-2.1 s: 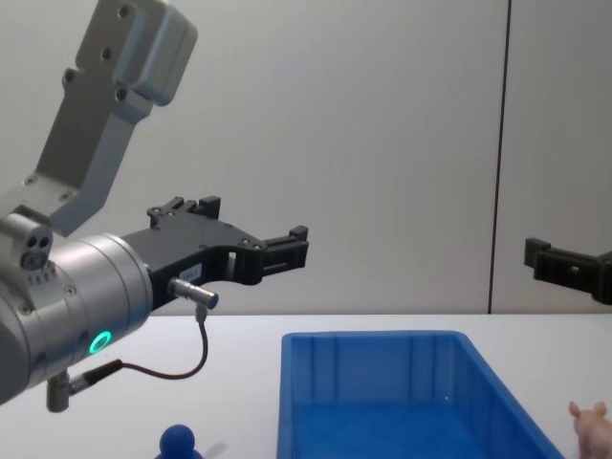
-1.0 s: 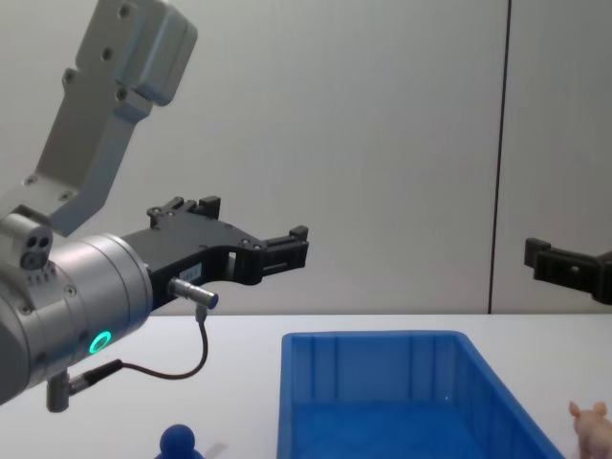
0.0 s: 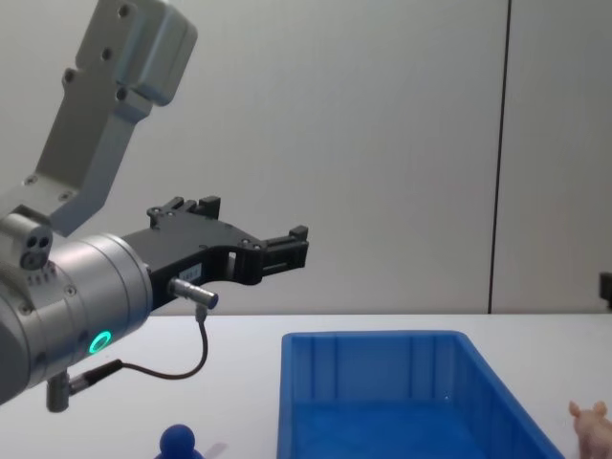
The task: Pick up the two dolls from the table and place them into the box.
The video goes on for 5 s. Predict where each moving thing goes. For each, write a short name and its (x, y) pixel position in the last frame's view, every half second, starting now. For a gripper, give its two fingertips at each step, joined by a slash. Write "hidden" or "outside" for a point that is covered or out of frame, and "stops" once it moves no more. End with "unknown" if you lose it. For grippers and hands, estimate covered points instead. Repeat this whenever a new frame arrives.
brown toy lion: hidden hidden hidden hidden hidden hidden (568, 301) (467, 322) (431, 425) (420, 427) (420, 427)
right gripper: (605, 285)/(610, 270) outside outside outside outside outside (563, 335)/(582, 324) (457, 331)/(483, 319) (412, 328)/(476, 311) (459, 321)/(539, 304) (520, 348)/(588, 330)

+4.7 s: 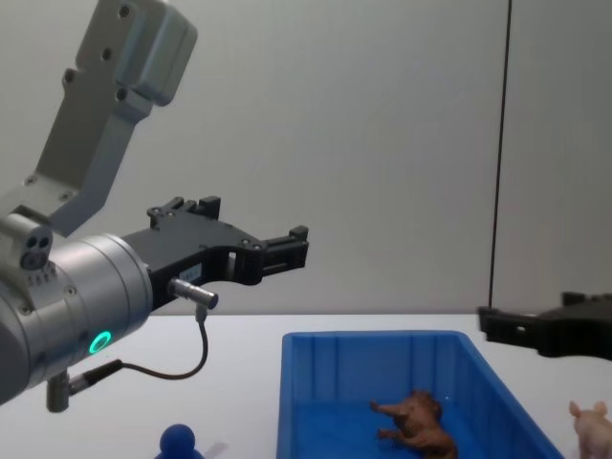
brown toy lion: (420, 427) (420, 427) (420, 427) (420, 427) (420, 427) (418, 426) (409, 426) (400, 425) (395, 425) stops
pink toy pig: (597, 438) (597, 438) (597, 438) (596, 437) (582, 394) (565, 339) hidden hidden hidden hidden hidden
left gripper: (212, 205)/(300, 235) (212, 205)/(300, 235) (212, 205)/(300, 235) (212, 205)/(300, 235) (212, 205)/(300, 235) (212, 205)/(300, 235) (212, 205)/(300, 235) (212, 205)/(300, 235) (204, 225)/(292, 254) (182, 275)/(270, 301) (161, 325)/(249, 348)
right gripper: (486, 319)/(570, 302) (543, 367)/(600, 349) (577, 424)/(610, 406) outside outside (546, 361)/(578, 350) (531, 355)/(584, 342) (517, 348)/(589, 335) (519, 345)/(596, 331) (546, 347)/(602, 333) (573, 349)/(609, 335)

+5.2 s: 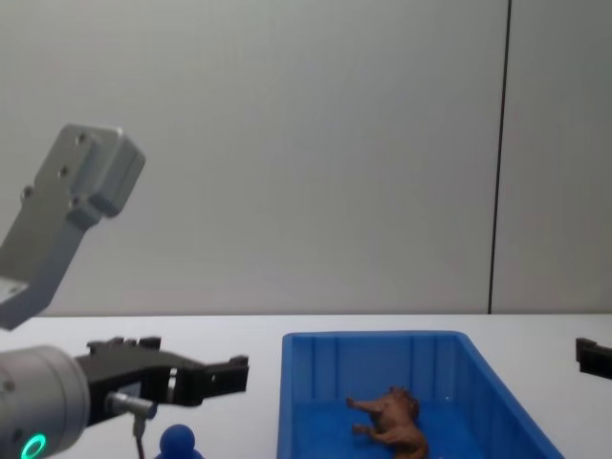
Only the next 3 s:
round blue doll: (178, 454) (178, 454) (179, 444) (181, 426) (211, 362) (281, 316) (336, 331)
left gripper: (152, 345)/(240, 366) (149, 389)/(224, 408) (154, 403)/(212, 418) (163, 398)/(201, 407) (195, 340)/(225, 346) (262, 269)/(296, 275) (313, 243)/(355, 252)

